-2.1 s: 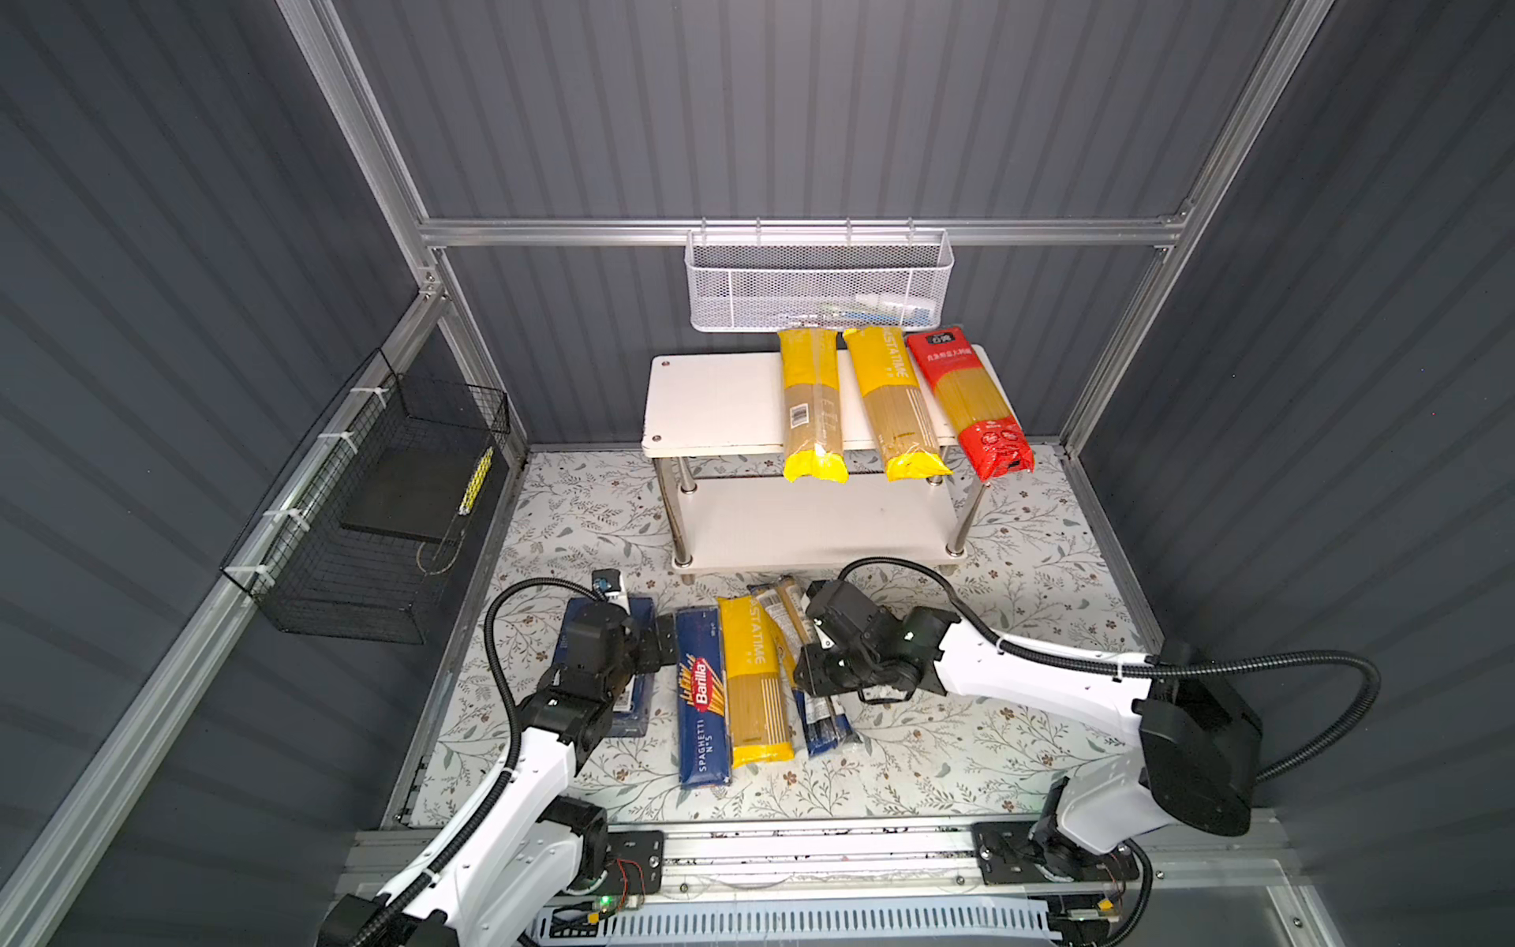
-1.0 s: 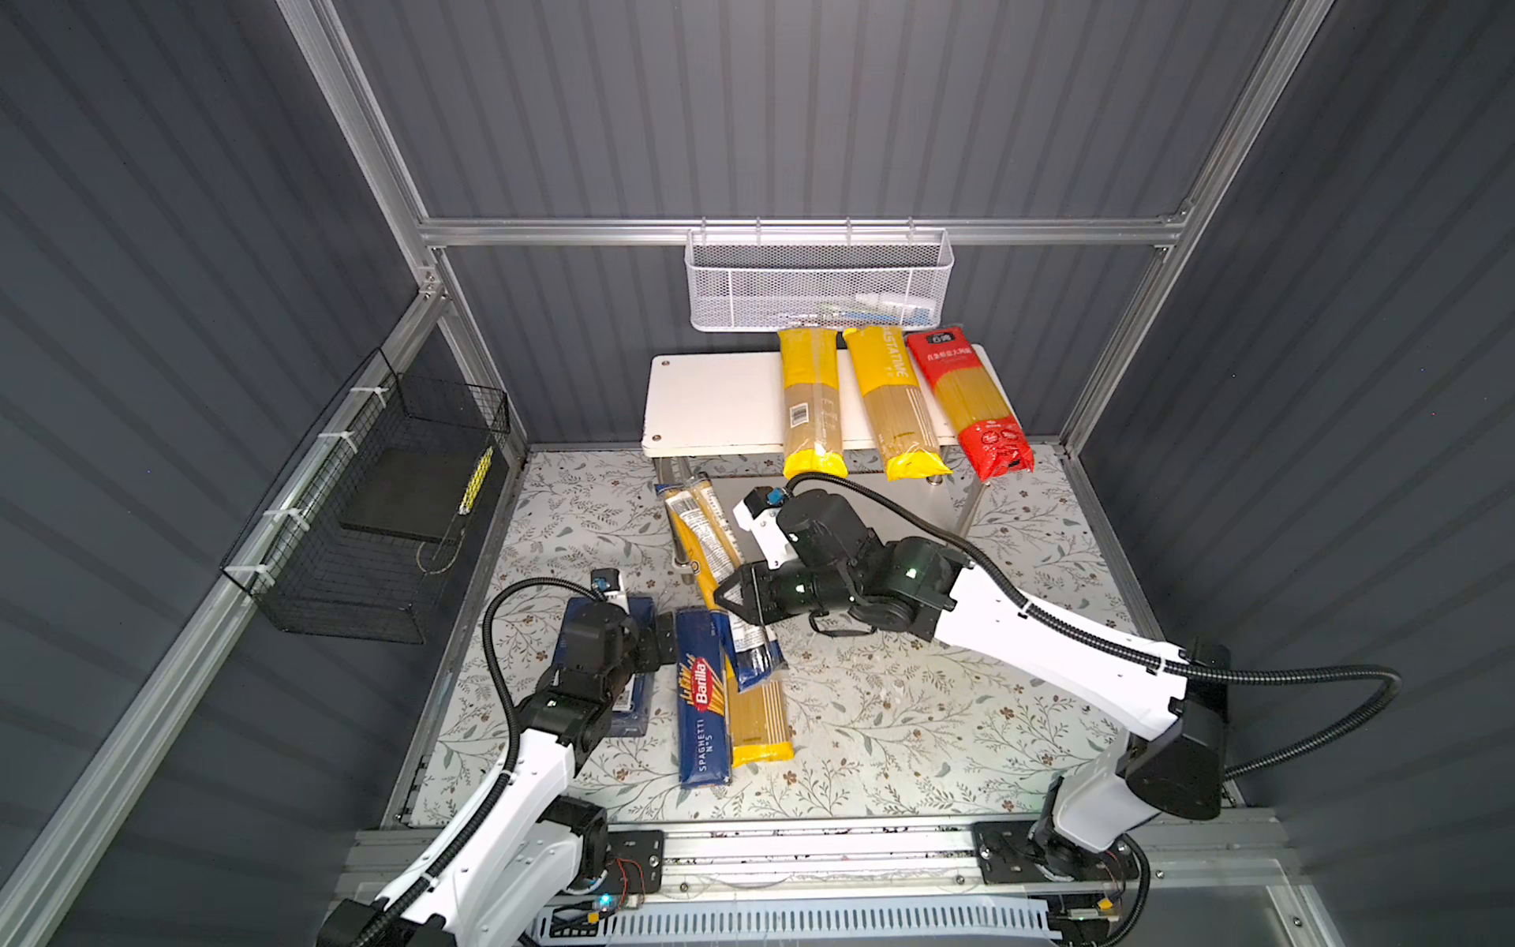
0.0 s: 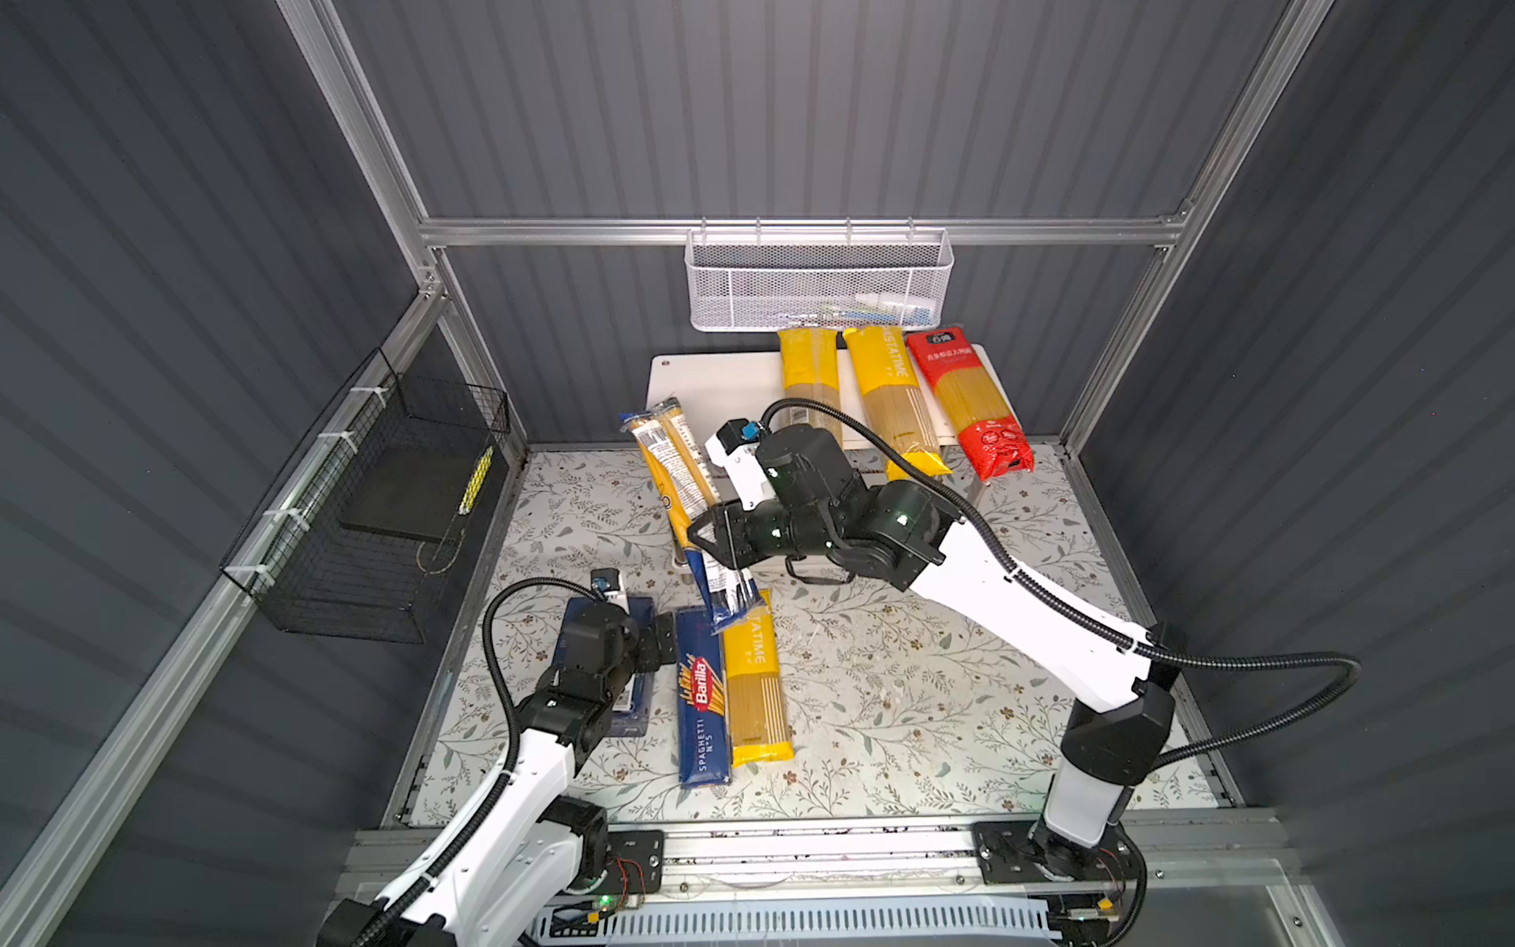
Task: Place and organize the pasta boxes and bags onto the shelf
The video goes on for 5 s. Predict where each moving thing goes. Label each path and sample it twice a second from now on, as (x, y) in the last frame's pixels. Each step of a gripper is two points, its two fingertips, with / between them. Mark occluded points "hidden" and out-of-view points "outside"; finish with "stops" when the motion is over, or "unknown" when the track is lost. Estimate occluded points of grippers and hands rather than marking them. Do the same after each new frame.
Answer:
clear and blue spaghetti bag: (691, 511) (694, 443) (706, 411) (713, 393) (724, 375) (725, 385) (723, 409) stops
robot's right gripper: (689, 533)/(705, 529) (691, 455)/(707, 452) (697, 434)/(714, 432) (700, 412)/(717, 410) (714, 388)/(734, 387) (720, 387)/(743, 387) (720, 359)/(745, 360) (719, 398)/(760, 388) (721, 436)/(766, 424) (712, 452)/(759, 439) (707, 460)/(754, 445)

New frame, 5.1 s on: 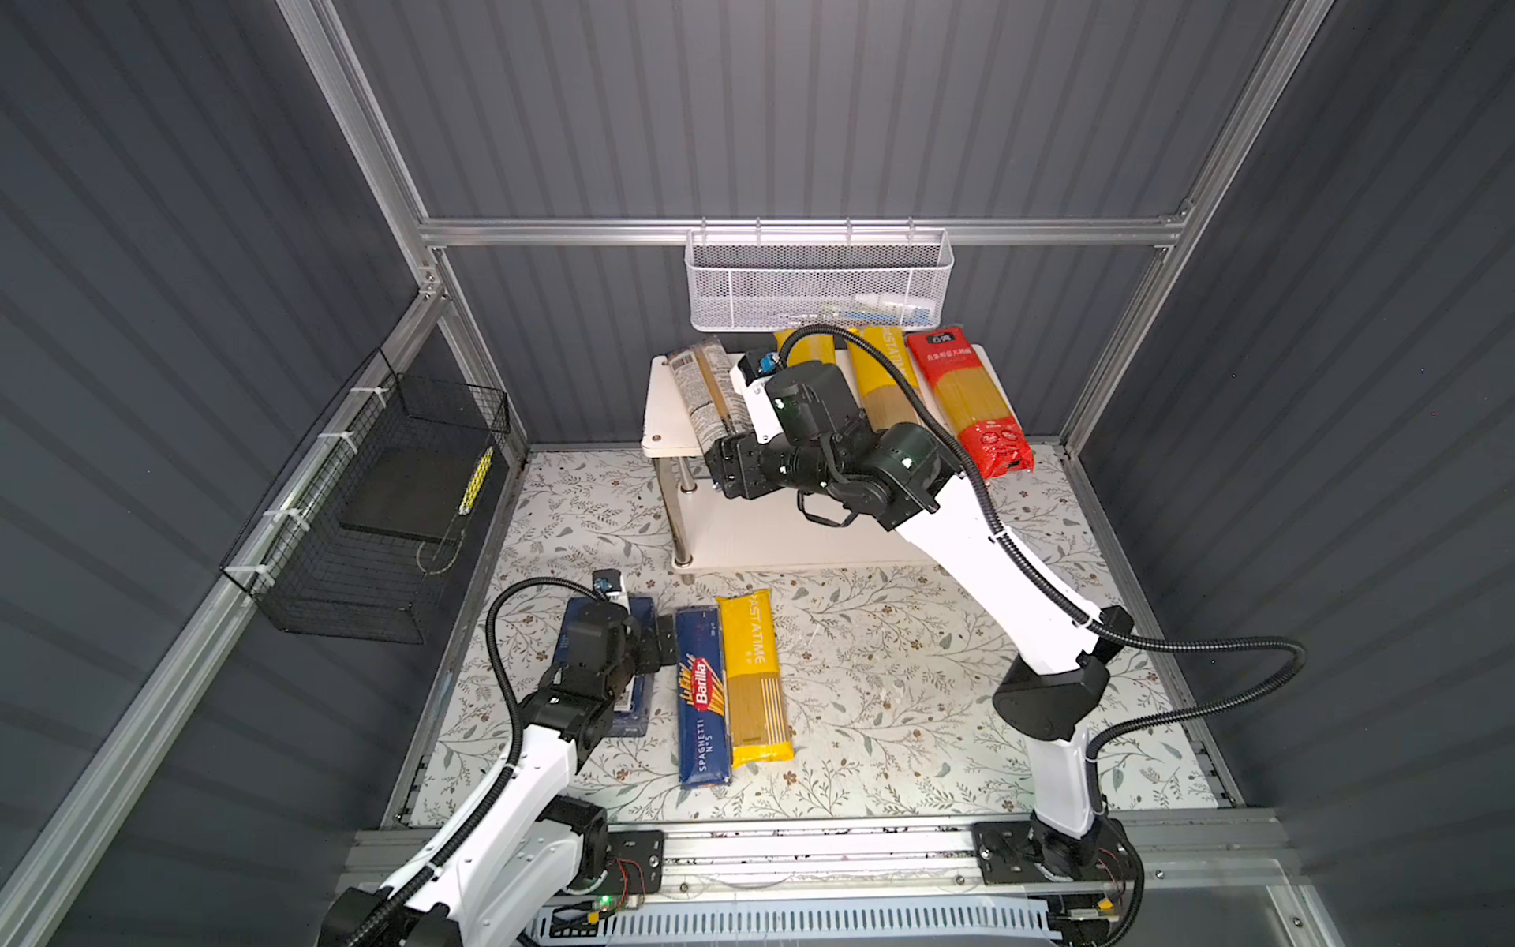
robot's left gripper: (609, 625)/(669, 619) (609, 625)/(669, 619) (608, 624)/(669, 617) (608, 623)/(668, 617) (623, 598)/(682, 592) (639, 613)/(694, 610) stops
robot's right gripper: (704, 462)/(752, 447) (689, 473)/(735, 457) (682, 481)/(729, 462) (719, 555)/(768, 522) (772, 651)/(823, 631) (747, 681)/(807, 671) (731, 695)/(790, 684) stops

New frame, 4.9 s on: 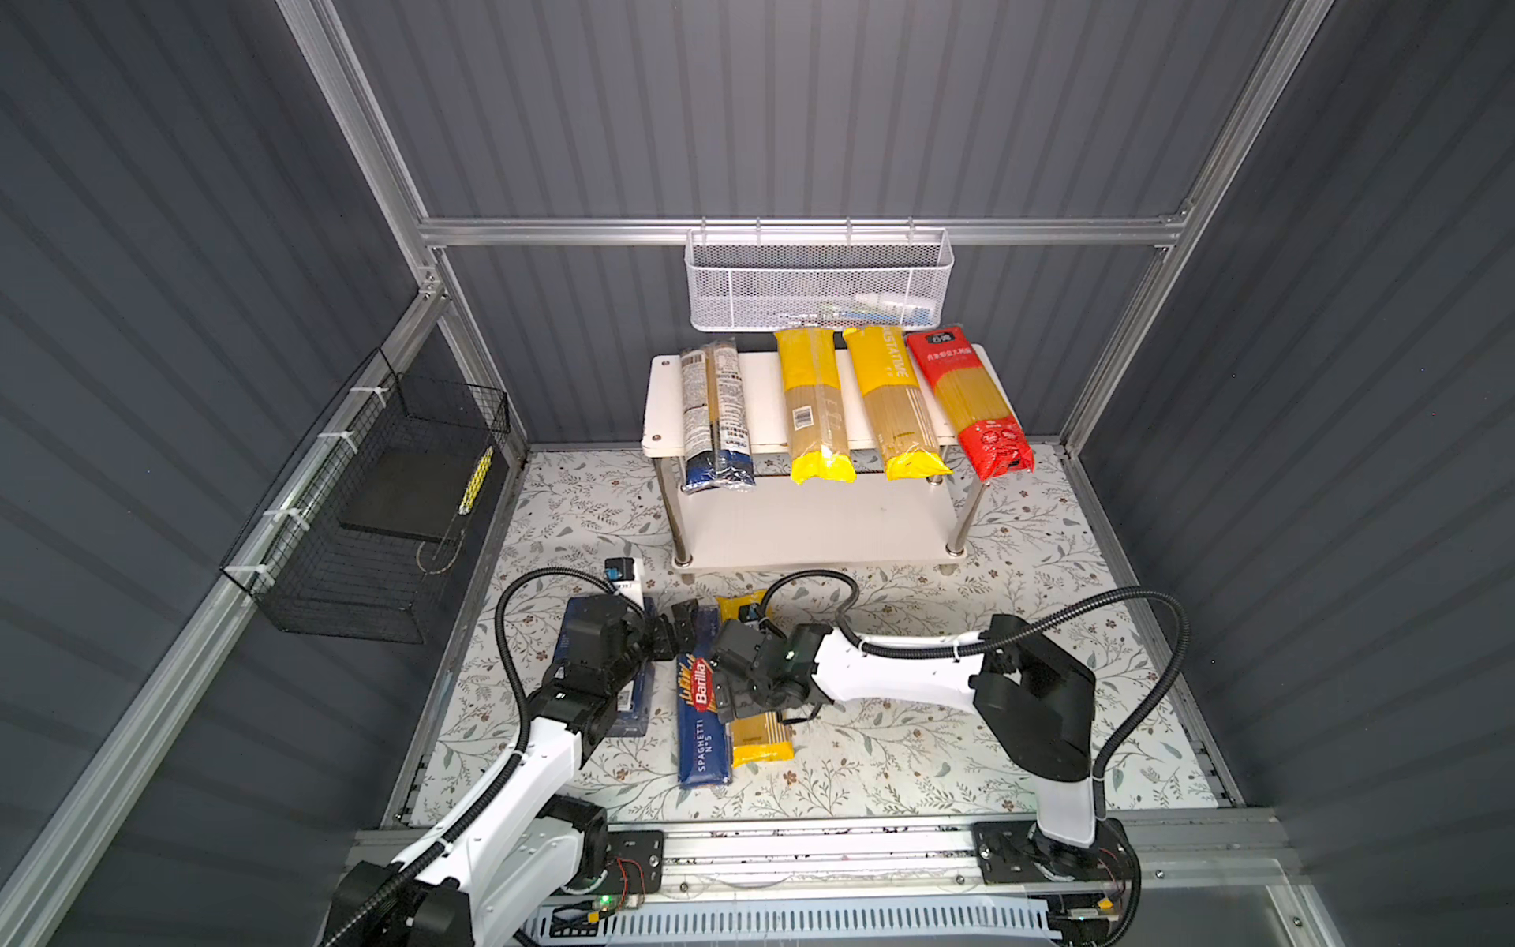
yellow spaghetti bag: (755, 677) (765, 676) (774, 675) (772, 675) (772, 675) (772, 675) (772, 674) (774, 672) (777, 674) (783, 680) (791, 681)
robot's right gripper: (723, 701)/(781, 687) (739, 706)/(796, 693) (759, 709)/(814, 686) (756, 711)/(808, 681) (757, 714)/(809, 685) (755, 709)/(804, 685) (760, 703)/(799, 688) (764, 701)/(797, 690) (766, 703)/(792, 695) (779, 704)/(801, 697) (786, 700)/(805, 694)

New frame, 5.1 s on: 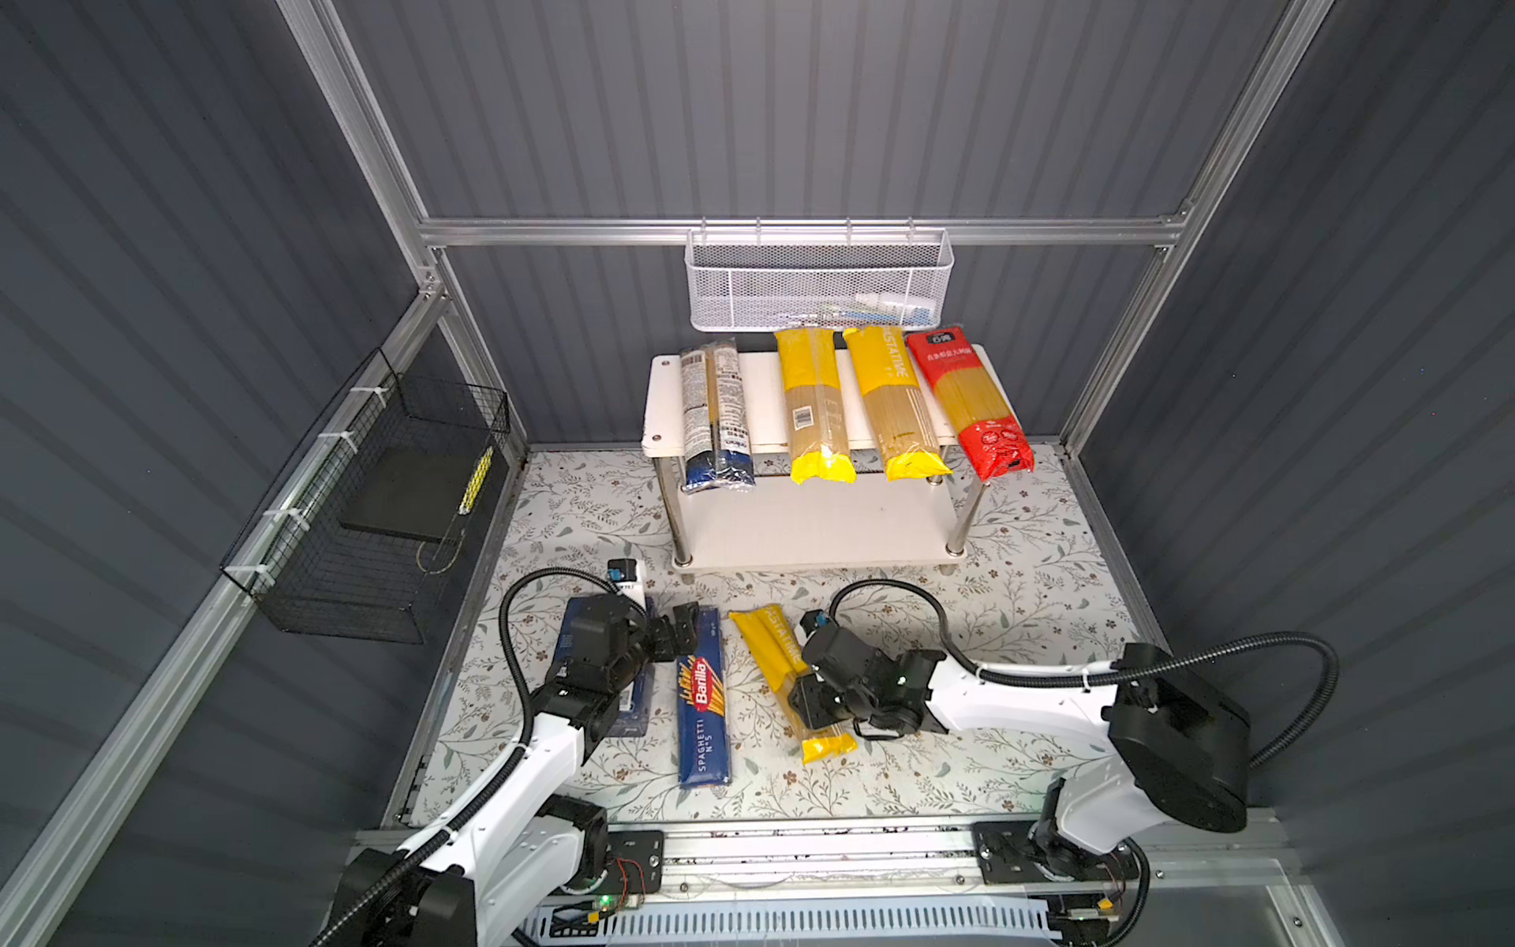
yellow spaghetti bag: (793, 682) (807, 677) (819, 670) (848, 656) (883, 628) (901, 609) (909, 588) (915, 565) (910, 538) (911, 525) (911, 522)
robot's right gripper: (791, 700)/(809, 695) (807, 696)/(823, 691) (818, 691)/(835, 686) (845, 669)/(862, 666) (883, 645)/(901, 644) (895, 624)/(913, 624) (907, 601)/(927, 601) (911, 581)/(929, 581) (904, 556)/(922, 556) stops

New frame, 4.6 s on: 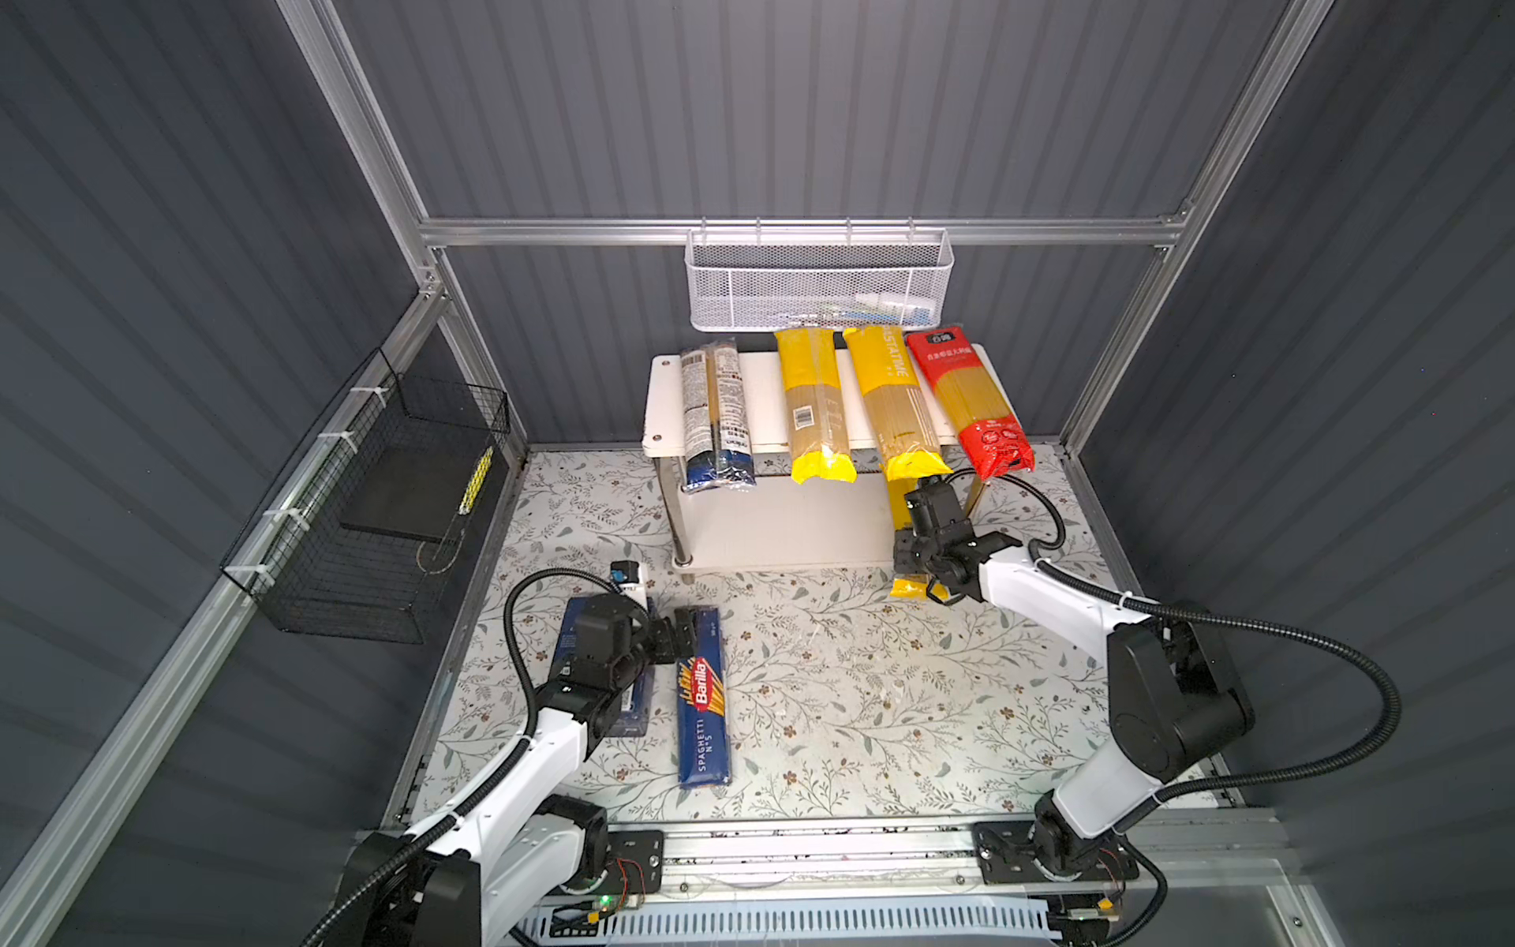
robot's right gripper: (906, 544)/(923, 544) (905, 543)/(922, 544) (901, 528)/(940, 533) (909, 575)/(955, 583) (885, 600)/(927, 612) (873, 590)/(914, 603) (878, 576)/(922, 590) (873, 586)/(922, 596) (848, 677)/(899, 674) (792, 666)/(849, 656) (724, 694)/(784, 676)

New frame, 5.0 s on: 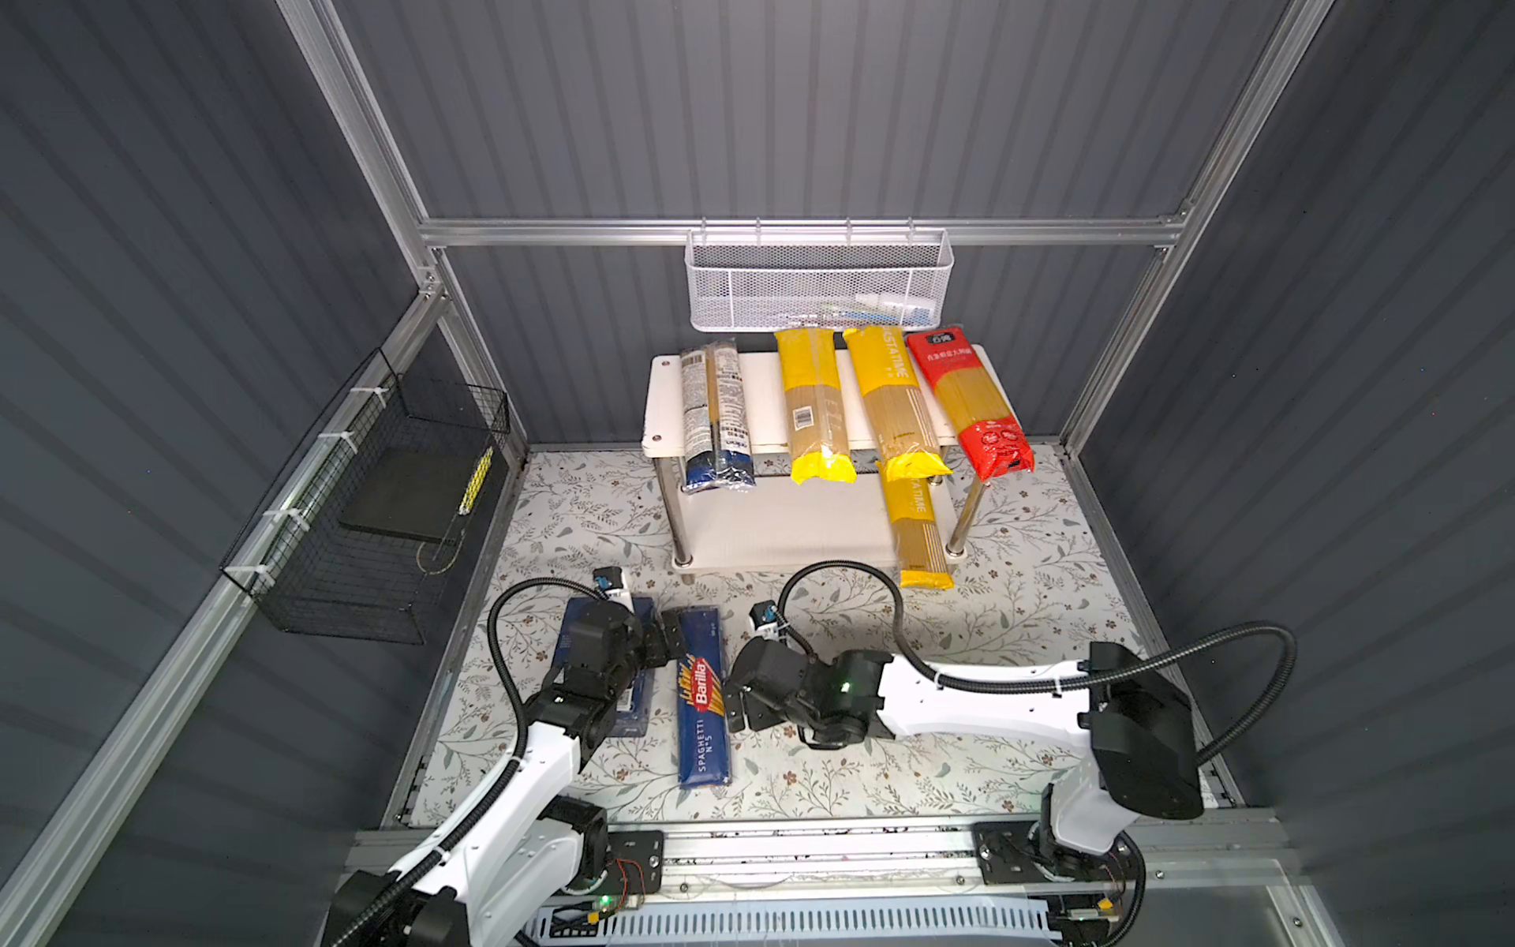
blue Barilla spaghetti box: (703, 694) (703, 694) (703, 694) (704, 694) (710, 694) (714, 694) (715, 694) (716, 692) (723, 691) (733, 691) (747, 690)
robot's left gripper: (621, 621)/(679, 612) (593, 628)/(653, 612) (588, 632)/(649, 615) (588, 631)/(648, 613) (595, 630)/(654, 615) stops
robot's right gripper: (724, 694)/(784, 676) (680, 720)/(740, 705) (672, 733)/(732, 712) (677, 737)/(737, 715) (706, 736)/(764, 709) (703, 743)/(755, 703) (707, 737)/(758, 701) (710, 736)/(761, 698) (715, 734)/(757, 702) (728, 730)/(761, 706) (745, 723)/(772, 707)

